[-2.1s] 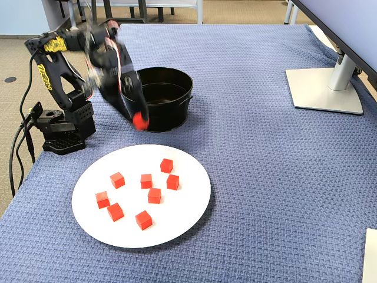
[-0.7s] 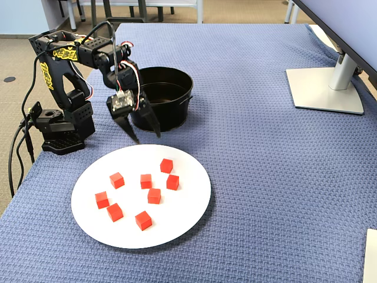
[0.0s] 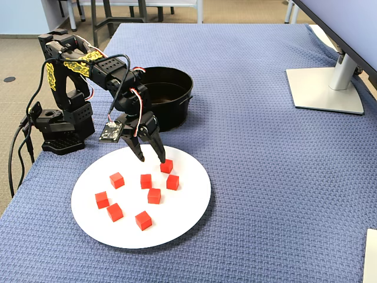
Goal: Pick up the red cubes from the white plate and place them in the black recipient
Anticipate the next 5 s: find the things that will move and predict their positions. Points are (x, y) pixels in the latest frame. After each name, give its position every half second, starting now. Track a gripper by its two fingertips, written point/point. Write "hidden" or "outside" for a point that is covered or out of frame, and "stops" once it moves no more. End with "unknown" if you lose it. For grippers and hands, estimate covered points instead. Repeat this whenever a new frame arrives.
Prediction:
red cube: (167, 166) (167, 166) (167, 166) (166, 166) (161, 141) (152, 92) (151, 73) hidden (148, 101) stops
red cube: (146, 181) (146, 181) (146, 181) (146, 181) (146, 181) (146, 181) (146, 181) (146, 181) (146, 181) (146, 181) (150, 147)
gripper: (146, 164)/(158, 165) (157, 160)/(167, 162) (159, 167)/(168, 169) (160, 169)/(166, 170) (162, 157)/(164, 157) (150, 82)/(151, 82) (152, 74)/(169, 62) (151, 127)/(166, 121) (135, 167)/(149, 165) (138, 184)/(152, 182) (141, 186)/(143, 186)

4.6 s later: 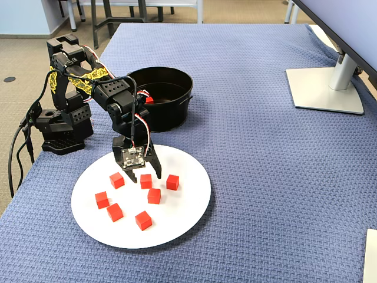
red cube: (146, 181) (151, 139) (156, 97) (158, 87) (159, 99) (160, 104) stops
gripper: (139, 185)/(153, 183) (141, 182)/(143, 182) (154, 100)/(157, 99) (152, 81)/(169, 71) (139, 137)/(151, 132) (125, 162)/(137, 156) (117, 173)/(129, 167) (111, 182)/(124, 177) (114, 190)/(118, 189) (132, 135)/(135, 134) (144, 83)/(159, 75)

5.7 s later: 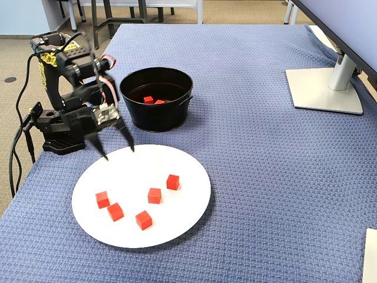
red cube: (103, 200) (103, 200) (102, 200) (101, 201) (126, 138) hidden hidden hidden hidden hidden hidden
red cube: (115, 212) (115, 212) (115, 212) (115, 212) (115, 212) (115, 212) (115, 212) (115, 212) (115, 212) (116, 205) (121, 174)
gripper: (110, 164)/(125, 159) (91, 185)/(107, 178) (96, 200)/(110, 193) (96, 208)/(99, 206) (116, 158)/(119, 157) (142, 81)/(144, 80) (140, 106)/(160, 96) (109, 168)/(132, 157) (106, 204)/(123, 195) (108, 221)/(122, 214) (108, 223)/(111, 222)

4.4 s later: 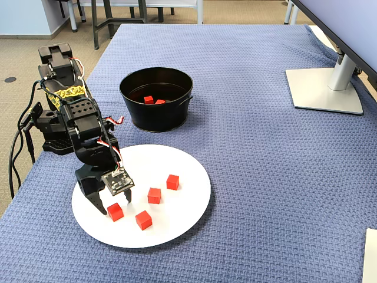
red cube: (115, 212) (120, 180) (128, 136) hidden hidden hidden hidden hidden hidden hidden hidden
red cube: (173, 182) (173, 182) (173, 182) (173, 182) (173, 182) (173, 182) (173, 182) (173, 182) (173, 182) (169, 171) (158, 122)
gripper: (108, 218)/(122, 211) (110, 226)/(112, 225) (127, 146)/(130, 145) (141, 93)/(146, 90) (148, 111)/(171, 101) (143, 170)/(161, 170) (156, 173)/(170, 177) (166, 176)/(180, 180) (167, 183)/(179, 186) (168, 183)/(171, 183) (153, 125)/(155, 125)

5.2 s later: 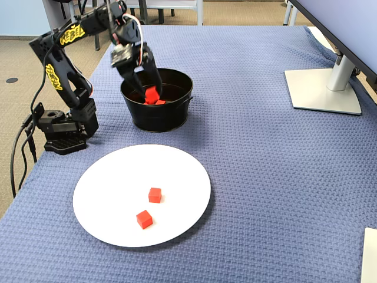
red cube: (154, 196) (154, 196) (154, 196) (154, 196) (154, 196) (153, 195) (150, 194) (152, 162) (165, 113) (169, 101) (169, 100)
gripper: (151, 99)/(153, 98) (152, 82)/(171, 71) (139, 159)/(156, 158) (142, 194)/(160, 196) (145, 201)/(157, 202) (146, 202)/(155, 204) (147, 200)/(150, 201) (141, 156)/(143, 156) (153, 82)/(162, 77) (155, 115)/(173, 108) (134, 191)/(149, 191)

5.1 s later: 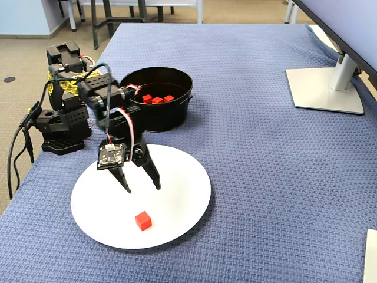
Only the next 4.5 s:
red cube: (144, 221) (144, 221) (144, 221) (144, 221) (145, 220) (147, 184) (150, 124) (153, 64) hidden hidden
gripper: (135, 196)/(151, 194) (133, 230)/(150, 222) (133, 228)/(150, 220) (139, 228)/(152, 222) (141, 229)/(143, 228) (140, 195)/(143, 194) (150, 95)/(152, 94) (149, 63)/(153, 59) (143, 91)/(151, 87) (129, 127)/(135, 125)

